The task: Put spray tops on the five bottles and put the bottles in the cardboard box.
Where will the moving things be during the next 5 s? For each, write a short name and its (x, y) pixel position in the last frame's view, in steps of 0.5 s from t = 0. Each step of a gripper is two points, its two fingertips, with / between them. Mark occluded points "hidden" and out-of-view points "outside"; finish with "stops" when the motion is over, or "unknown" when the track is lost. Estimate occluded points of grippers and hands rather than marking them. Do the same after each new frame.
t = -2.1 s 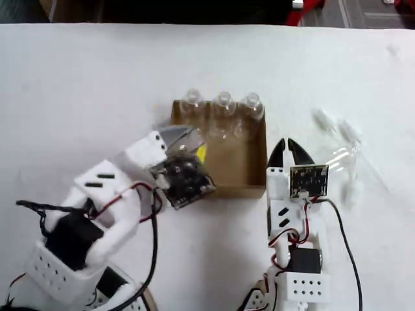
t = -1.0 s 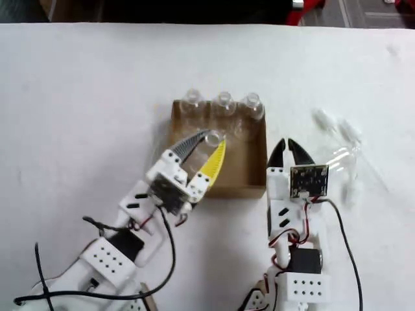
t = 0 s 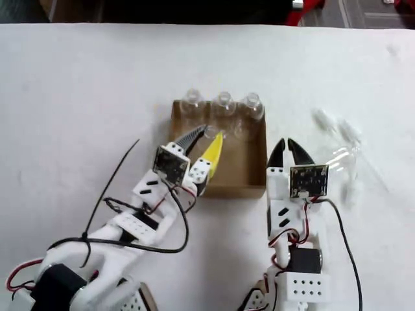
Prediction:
clear plastic bottle: (204, 150) (206, 151) (207, 152) (206, 155) (203, 158) stops
left gripper: (207, 124)/(222, 131) (207, 128)/(229, 139) (207, 131)/(236, 147) (204, 129)/(238, 146) (191, 121)/(228, 134) (153, 105)/(192, 108) (133, 104)/(172, 105) (114, 102)/(151, 102) (107, 105)/(144, 105) stops
right gripper: (283, 138)/(289, 138) (283, 138)/(289, 138) (283, 138)/(289, 138) (283, 138)/(289, 138) (283, 138)/(289, 138) (283, 138)/(289, 138) (283, 138)/(289, 138) (283, 138)/(289, 138) (283, 138)/(289, 138) (284, 137)/(290, 137) (298, 138)/(304, 138)

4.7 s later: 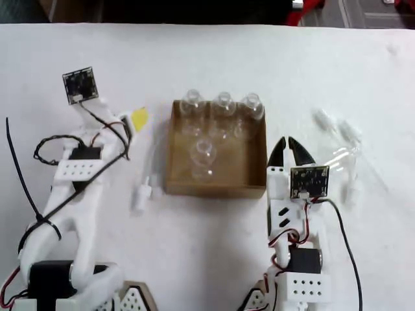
clear plastic bottle: (327, 165) (327, 165) (327, 165) (327, 165) (327, 165) (327, 165) (328, 169) (328, 172) (327, 173) (327, 174) hidden
left gripper: (109, 108)/(146, 107) (110, 104)/(147, 103) (111, 104)/(148, 102) (113, 103)/(150, 102) (117, 103)/(154, 103) (121, 103)/(157, 104) stops
right gripper: (284, 136)/(290, 136) (307, 139)/(314, 139) (343, 130)/(350, 132) (370, 113)/(378, 116) (365, 120)/(377, 128) (354, 134)/(369, 148) (346, 143)/(363, 161) (345, 145)/(361, 165) (345, 147)/(358, 165) (346, 149)/(356, 164) (347, 150)/(358, 163)

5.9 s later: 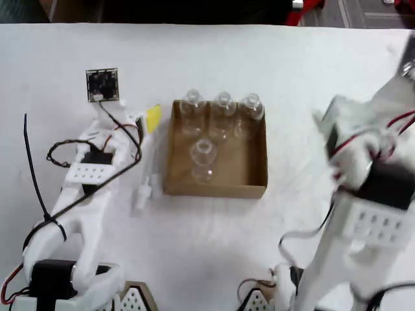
clear plastic bottle: hidden hidden (272, 238) (257, 242) (247, 246) (245, 241) (245, 235) (245, 228) (258, 194) (271, 161) (267, 156)
right gripper: (347, 152)/(363, 162) (305, 168)/(320, 171) (263, 185)/(278, 180) (242, 222)/(250, 210) (236, 240)/(240, 226) (233, 236)/(238, 221) (232, 228)/(236, 212) (230, 219)/(235, 203) (241, 177)/(251, 165) (251, 135)/(268, 127) (252, 130)/(268, 126)

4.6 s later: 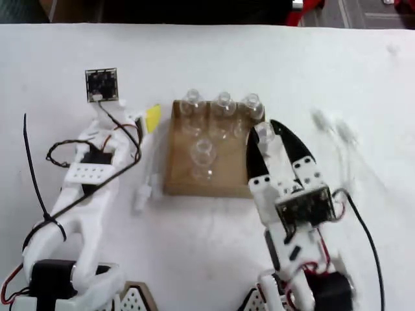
clear plastic bottle: (274, 154) (265, 157) (257, 154) (246, 154) (239, 157) (239, 161) (239, 166) stops
right gripper: (253, 126)/(271, 119) (252, 131)/(268, 128) (248, 129)/(264, 126) (239, 130)/(255, 127) (234, 133)/(249, 129) (234, 135)/(252, 131) (234, 138)/(254, 133) (235, 137)/(257, 132) (237, 138)/(259, 132) (248, 141)/(271, 136) (273, 136)/(294, 135)

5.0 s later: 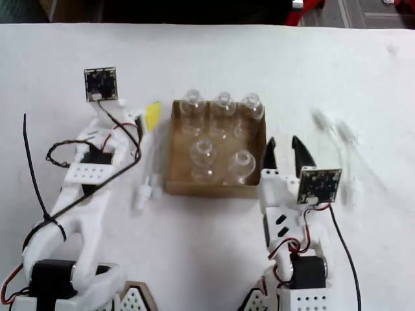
white spray top with tube: (146, 181) (146, 181) (146, 181) (146, 181) (146, 181) (146, 181) (142, 182) (124, 185) (108, 195) stops
white spray top with tube: (156, 174) (156, 174) (156, 174) (156, 174) (156, 174) (156, 174) (153, 174) (134, 176) (121, 186) stops
left gripper: (123, 102)/(160, 101) (113, 101)/(150, 100) (106, 98)/(143, 97) (114, 137)/(149, 141) (124, 146)/(157, 152) (134, 142)/(163, 148) (134, 145)/(156, 149) (111, 145)/(120, 146) (63, 161)/(76, 161) (59, 161)/(87, 165) (105, 167)/(121, 186)
right gripper: (273, 136)/(294, 135) (313, 135)/(333, 140) (314, 128)/(335, 132) stops

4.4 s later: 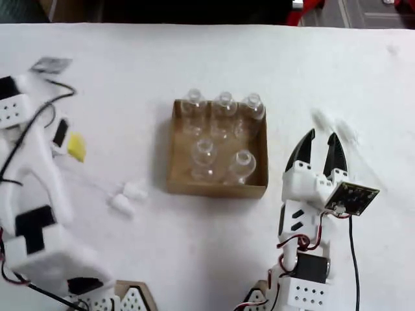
white spray top with tube: (121, 186) (121, 186) (121, 186) (121, 186) hidden hidden hidden (154, 73) (152, 80) (151, 85) (167, 51)
left gripper: (53, 161)/(83, 162) (99, 166)/(116, 183) (133, 172)/(141, 201) (135, 181)/(140, 206) (138, 185)/(141, 199) (145, 161)/(147, 172) (144, 115)/(153, 125) (153, 71)/(170, 74) (151, 72)/(172, 74) (149, 76)/(171, 80) (163, 37)/(185, 39)
right gripper: (314, 128)/(335, 132) (313, 129)/(334, 133) (313, 129)/(334, 133) (313, 129)/(334, 133) (313, 129)/(334, 133) (313, 129)/(334, 133) (313, 129)/(334, 133) (313, 129)/(334, 133) (309, 129)/(330, 132) (304, 128)/(325, 130) (302, 129)/(323, 131)

